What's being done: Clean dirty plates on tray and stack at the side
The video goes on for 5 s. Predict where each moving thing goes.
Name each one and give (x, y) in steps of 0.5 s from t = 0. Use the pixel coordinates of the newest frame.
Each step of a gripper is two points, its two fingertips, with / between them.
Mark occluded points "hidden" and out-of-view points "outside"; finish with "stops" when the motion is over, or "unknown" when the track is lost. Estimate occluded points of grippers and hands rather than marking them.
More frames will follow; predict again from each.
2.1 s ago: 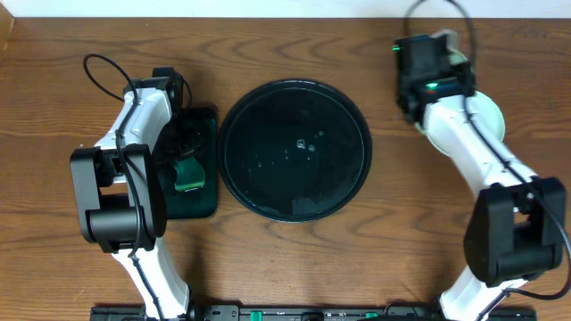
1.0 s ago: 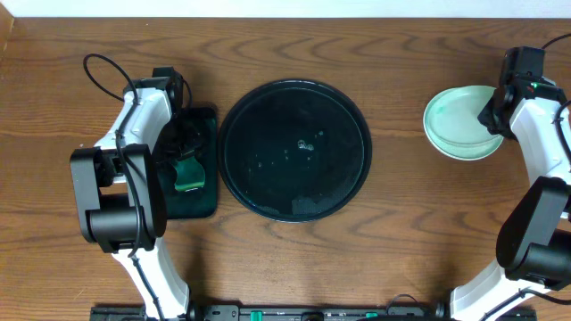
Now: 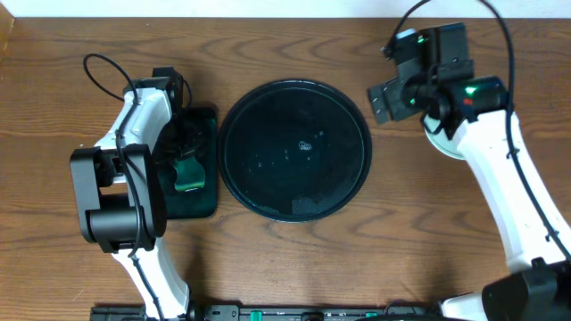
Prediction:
robot's left gripper: (167, 170)/(198, 157) (161, 149)/(198, 135) (123, 129)/(178, 117) (88, 249)/(153, 240) (88, 301)/(153, 293) (89, 303)/(154, 295) (92, 307)/(156, 299) (79, 268)/(146, 261) (107, 171)/(169, 171) (118, 169)/(180, 174) (143, 167)/(195, 171)
robot's right gripper: (370, 99)/(414, 80) (359, 120)/(403, 93) (381, 116)/(430, 89) (399, 111)/(456, 81) (402, 125)/(456, 95) (403, 130)/(456, 99) stops

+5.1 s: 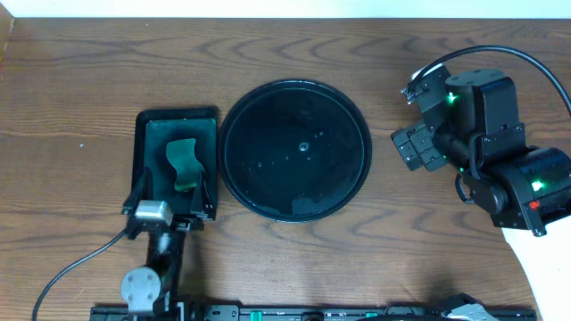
robot's left gripper: (151, 169)/(200, 172) (161, 182)/(205, 181) stops
robot's right gripper: (403, 130)/(456, 99) (403, 130)/(456, 99) (403, 130)/(456, 99) (403, 130)/(456, 99) (398, 115)/(454, 89) (444, 111)/(504, 116) (463, 168)/(508, 173) (454, 169)/(497, 171) (437, 173)/(480, 179) (427, 180)/(472, 184) (425, 182)/(474, 182)

